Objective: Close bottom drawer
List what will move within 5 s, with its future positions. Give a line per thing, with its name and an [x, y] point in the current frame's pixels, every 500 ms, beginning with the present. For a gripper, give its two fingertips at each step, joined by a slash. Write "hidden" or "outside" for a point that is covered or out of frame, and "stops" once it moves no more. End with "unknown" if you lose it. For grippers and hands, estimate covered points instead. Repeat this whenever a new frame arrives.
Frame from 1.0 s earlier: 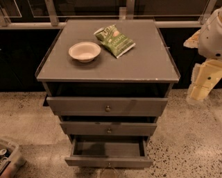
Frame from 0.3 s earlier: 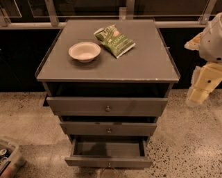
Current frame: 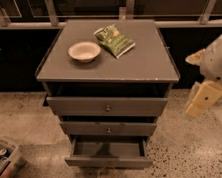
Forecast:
robot gripper with yellow fingers: [188, 117]/[186, 60] [171, 135]/[177, 86] [165, 141]/[175, 95] [160, 149]/[170, 105] [141, 165]/[158, 128] [139, 155]/[151, 133] [141, 148]/[146, 139] [142, 146]/[142, 144] [138, 149]/[139, 148] [136, 150]/[136, 149] [131, 158]/[132, 156]

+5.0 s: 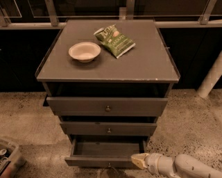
gray drawer with metal knob: [109, 152] [109, 152] [109, 152] [109, 152] [109, 152] [109, 151] [109, 151] [109, 147] [110, 142] [110, 138] [110, 138]
robot gripper with yellow fingers: [131, 158]/[132, 156] [131, 160]/[131, 158] [130, 167]/[130, 165] [128, 170]/[129, 169] [126, 165]/[127, 163] [126, 165]/[127, 163] [125, 164]/[126, 162] [126, 159]/[127, 157] [128, 152]/[129, 150] [128, 143]/[129, 141] [128, 140]/[129, 138]

